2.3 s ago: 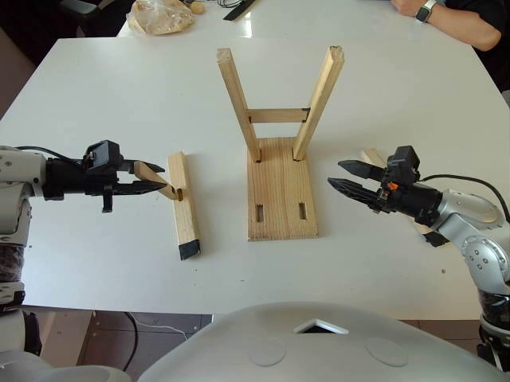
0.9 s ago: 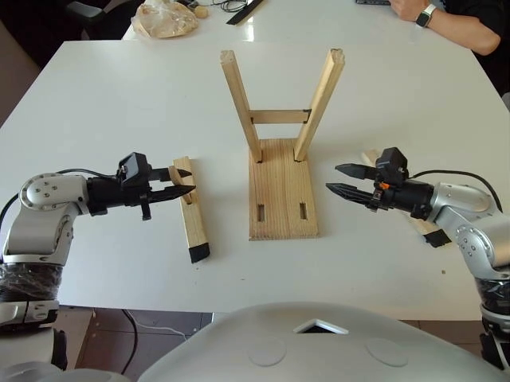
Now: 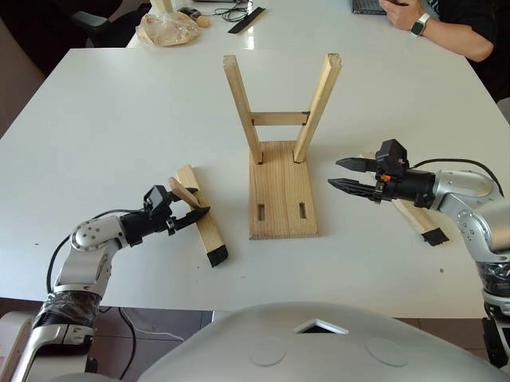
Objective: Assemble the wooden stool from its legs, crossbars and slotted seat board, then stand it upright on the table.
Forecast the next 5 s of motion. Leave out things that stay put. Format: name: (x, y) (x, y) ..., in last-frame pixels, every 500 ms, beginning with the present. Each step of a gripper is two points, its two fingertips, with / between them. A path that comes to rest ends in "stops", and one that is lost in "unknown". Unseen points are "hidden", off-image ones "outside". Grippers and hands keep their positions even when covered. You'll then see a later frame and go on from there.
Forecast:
slotted wooden leg: (202, 216) (201, 217) (200, 218) (199, 217) (186, 206) (149, 203) (130, 204) (133, 202) (140, 198) (121, 124) (123, 16)
short wooden crossbar: (184, 193) (182, 197) (181, 198) (180, 198) (191, 184) (133, 200) (97, 212) (98, 210) (104, 202) (79, 123) (28, 19)
left gripper: (198, 189)/(210, 208) (167, 115)/(184, 138) (200, 138)/(214, 154) (232, 159)/(248, 188) (217, 225)/(228, 253) (183, 196)/(201, 215) (130, 185)/(168, 191) (112, 203)/(160, 204) (127, 207)/(164, 208) (109, 141)/(133, 140) (108, 40)/(136, 41)
right gripper: (335, 162)/(328, 181) (336, 162)/(328, 180) (335, 161)/(328, 178) (337, 160)/(329, 178) (342, 161)/(333, 178) (345, 166)/(335, 184) (349, 175)/(337, 191) (353, 183)/(339, 198) (353, 184)/(339, 198) (350, 168)/(338, 185) (341, 121)/(329, 144)

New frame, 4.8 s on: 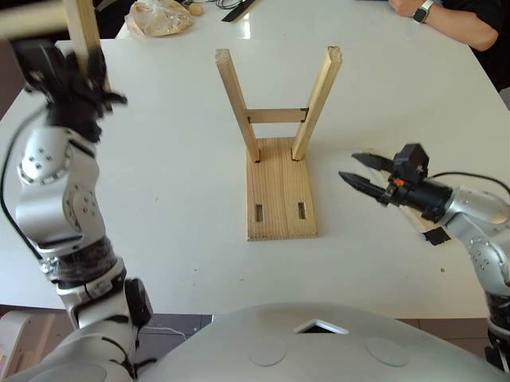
slotted wooden leg: (83, 20) (184, 10) (257, 12) (287, 31) (307, 43) (342, 51) (369, 106) (347, 169) (343, 182) (338, 190) (333, 201)
short wooden crossbar: (28, 19) hidden hidden hidden (257, 15) (265, 27) (287, 95) (284, 173) (282, 189) (279, 195) (274, 202)
left gripper: (70, 53)/(98, 48) (166, 20)/(193, 30) (229, 13)/(254, 33) (245, 43)/(264, 68) (254, 65)/(273, 94) (223, 90)/(253, 122) (178, 117)/(218, 147) (183, 120)/(222, 148) (191, 125)/(228, 153) (197, 127)/(233, 155) (202, 128)/(237, 156)
right gripper: (351, 155)/(339, 173) (325, 69)/(314, 101) (306, 15)/(297, 52) (300, 10)/(293, 40) (294, 14)/(288, 41) (316, 37)/(311, 65) (339, 99)/(337, 128) (323, 164)/(324, 190) (318, 177)/(322, 203) (318, 186)/(321, 211) (321, 200)/(320, 224)

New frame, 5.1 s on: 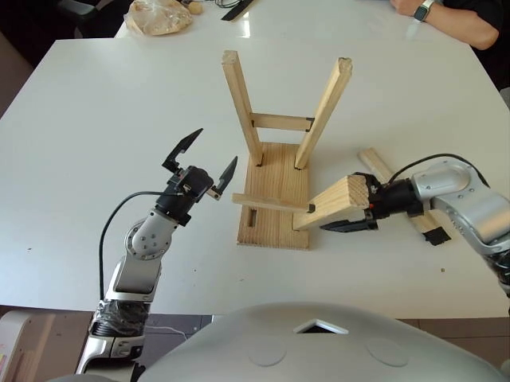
slotted wooden leg: (406, 197) (406, 197) (406, 197) (404, 196) (407, 164) (433, 53) (357, 62) (281, 71) (254, 80) (247, 60) (161, 43)
left gripper: (203, 128)/(237, 156) (201, 161)/(233, 186) (201, 164)/(233, 189) (201, 164)/(232, 189) (190, 150)/(225, 173) (200, 81)/(240, 109) (250, 62)/(280, 96) (300, 44)/(320, 82) (311, 34)/(325, 76) (266, 2)/(281, 29) (138, 14)/(161, 16)
right gripper: (321, 203)/(320, 227) (406, 193)/(397, 224) (423, 199)/(405, 224) (423, 206)/(403, 225) (428, 179)/(411, 191) (454, 94)/(435, 107) (419, 111)/(409, 138) (385, 127)/(382, 170) (369, 125)/(373, 174) (365, 103)/(376, 147) (383, 98)/(383, 130)

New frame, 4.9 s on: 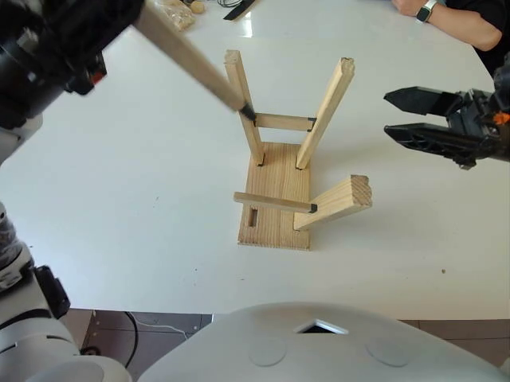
wooden seat board with two legs: (281, 158) (285, 157) (289, 155) (294, 154) (299, 155) (304, 155) (304, 146) (294, 119) (288, 108) stops
slotted wooden leg: (334, 203) (342, 197) (351, 192) (358, 190) (363, 192) (367, 194) (368, 179) (365, 136) (361, 115) stops
short wooden crossbar: (274, 203) (282, 200) (289, 197) (296, 196) (299, 198) (303, 200) (308, 187) (315, 152) (316, 136) stops
slotted wooden leg: (157, 29) (179, 96) (201, 163) (219, 201) (233, 198) (247, 194) (261, 181) (274, 153) (280, 140) stops
left gripper: (130, 0)/(155, 0) (169, 71)/(186, 82) (207, 143)/(218, 164) (236, 185)/(242, 213) (251, 183)/(255, 211) (267, 182)/(269, 209) (279, 169)/(282, 194) (286, 139)/(295, 161) (289, 126)/(299, 148) stops
right gripper: (384, 96)/(384, 128) (380, 107)/(378, 138) (375, 117)/(372, 147) (372, 125)/(366, 155) (368, 130)/(362, 159) (365, 135)/(358, 164) (363, 138)/(355, 166) outside (313, 108)/(289, 124) (359, 43)/(329, 50) (469, 32)/(436, 38)

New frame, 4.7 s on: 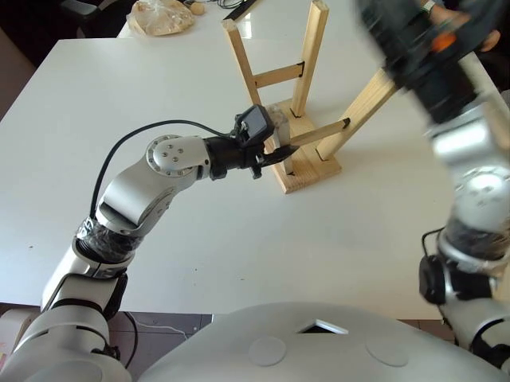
wooden seat board with two legs: (288, 106) (284, 106) (274, 106) (273, 107) (282, 111) (285, 113) (282, 110) (278, 107) (268, 104) (266, 122) (265, 123)
slotted wooden leg: (361, 112) (358, 112) (347, 112) (347, 114) (356, 126) (359, 132) (354, 128) (348, 125) (339, 107) (362, 109) (360, 109)
short wooden crossbar: (316, 134) (313, 134) (303, 134) (304, 136) (309, 148) (309, 153) (304, 149) (299, 145) (299, 131) (335, 136) (335, 136)
slotted wooden leg: (280, 139) (277, 139) (268, 139) (268, 140) (271, 150) (270, 154) (265, 149) (260, 144) (264, 135) (320, 160) (320, 160)
left gripper: (289, 124)/(300, 146) (286, 124)/(297, 147) (277, 125)/(288, 147) (278, 126)/(288, 149) (283, 138)/(291, 161) (283, 143)/(291, 166) (278, 138)/(286, 160) (273, 133)/(280, 154) (261, 154)/(273, 178) (246, 157)/(260, 189) (202, 169)/(219, 189)
right gripper: (390, 0)/(356, 0) (473, 51)/(441, 61) (404, 85)/(376, 99) (486, 81)/(454, 87) (433, 104)/(406, 111) (395, 112)/(371, 119) (378, 97)/(354, 101) (361, 83)/(337, 83) (412, 103)/(386, 107) (355, 168)/(341, 186) (352, 167)/(341, 188)

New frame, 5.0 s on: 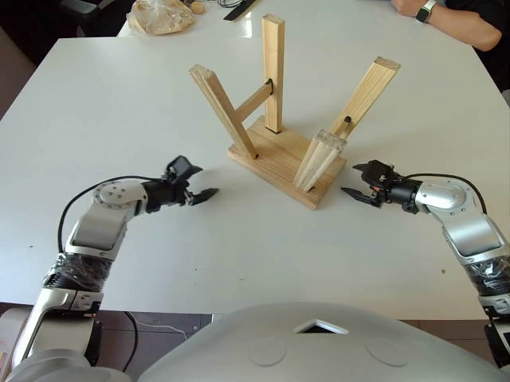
wooden seat board with two legs: (265, 123) (269, 121) (268, 123) (260, 131) (253, 139) (252, 142) (255, 151) (264, 144) (271, 145) (277, 148) (277, 151)
slotted wooden leg: (360, 109) (363, 111) (359, 111) (345, 107) (331, 103) (329, 101) (336, 112) (331, 101) (332, 107) (338, 118) (325, 132)
short wooden crossbar: (335, 136) (336, 138) (334, 139) (329, 138) (323, 137) (324, 138) (329, 150) (335, 123) (342, 118) (350, 126) (335, 122)
slotted wooden leg: (320, 160) (315, 159) (296, 158) (257, 156) (217, 155) (213, 160) (210, 166) (223, 124) (234, 97) (253, 83) (243, 88)
left gripper: (202, 169)/(219, 189) (220, 150)/(233, 172) (225, 141)/(238, 165) (213, 148)/(230, 170) (200, 155)/(222, 176) (195, 160)/(214, 182) (199, 170)/(217, 194) (203, 164)/(221, 188) (198, 154)/(217, 180) (194, 145)/(216, 173) (194, 147)/(214, 176)
right gripper: (352, 167)/(341, 188) (348, 164)/(337, 185) (345, 161)/(334, 183) (345, 157)/(331, 180) (344, 154)/(329, 176) (373, 157)/(359, 178) (350, 187)/(342, 211) (358, 173)/(348, 199) (361, 172)/(353, 199) (365, 178)/(358, 207) (374, 164)/(363, 194)

